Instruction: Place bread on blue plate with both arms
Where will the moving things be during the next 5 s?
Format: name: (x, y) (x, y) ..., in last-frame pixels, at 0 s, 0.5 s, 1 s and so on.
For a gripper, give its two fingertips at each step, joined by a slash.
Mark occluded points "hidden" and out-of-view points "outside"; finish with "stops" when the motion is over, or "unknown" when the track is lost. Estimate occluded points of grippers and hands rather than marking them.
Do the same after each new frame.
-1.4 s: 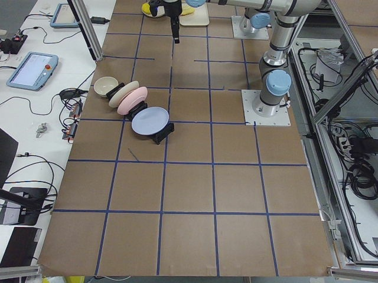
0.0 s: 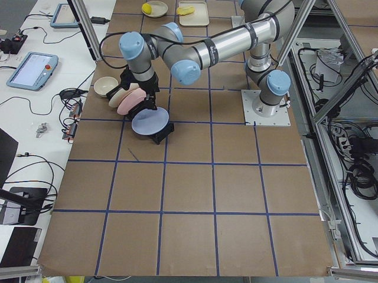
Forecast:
blue plate: (150, 121) (150, 121) (150, 121) (150, 121) (149, 119) (155, 106) (168, 81) (177, 63) (178, 53) (177, 53) (175, 56)
yellow bread: (185, 11) (185, 11) (185, 11) (185, 11) (185, 11) (185, 11) (185, 11) (186, 10) (188, 8) (191, 7) (193, 7)
left gripper: (153, 110)/(155, 107) (148, 129)/(151, 125) (144, 147)/(147, 143) (143, 145)/(145, 142) (139, 140)/(141, 138) (141, 124)/(143, 122) (154, 96)/(155, 94) (162, 74)/(163, 73) (164, 62)/(164, 61) (163, 60)/(163, 58) (161, 61)/(161, 59)
right gripper: outside outside outside (186, 3)/(185, 1) (185, 5)/(185, 2) (185, 8)/(184, 5) (184, 12)/(183, 8) (184, 13)/(184, 9) (186, 10)/(186, 7) (187, 9)/(187, 6) (189, 9)/(189, 6)

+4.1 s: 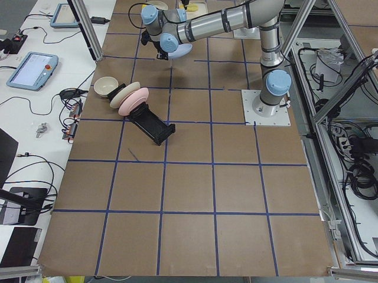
blue plate: (179, 51) (177, 54) (175, 57) stops
yellow bread: (189, 8) (191, 7) (194, 7) (190, 14) (184, 25) (179, 35) (175, 45) (172, 53) (171, 56) stops
left gripper: (164, 59)/(164, 57) (162, 60)/(162, 58) (160, 62)/(161, 59) (164, 59)/(164, 56) (171, 55)/(171, 51) (174, 52)/(174, 49) (176, 51)/(175, 47) (176, 48)/(176, 46) (176, 46)/(176, 43) (179, 43)/(180, 40) (185, 39)/(185, 37)
right gripper: (186, 9)/(186, 6) (188, 9)/(188, 6) (190, 8)/(190, 5) (186, 16)/(186, 13) (179, 26)/(179, 23) (174, 37)/(174, 33) (169, 48)/(169, 44) (166, 54)/(165, 50) (164, 54)/(164, 50) (165, 34)/(165, 30) (167, 6)/(167, 3)

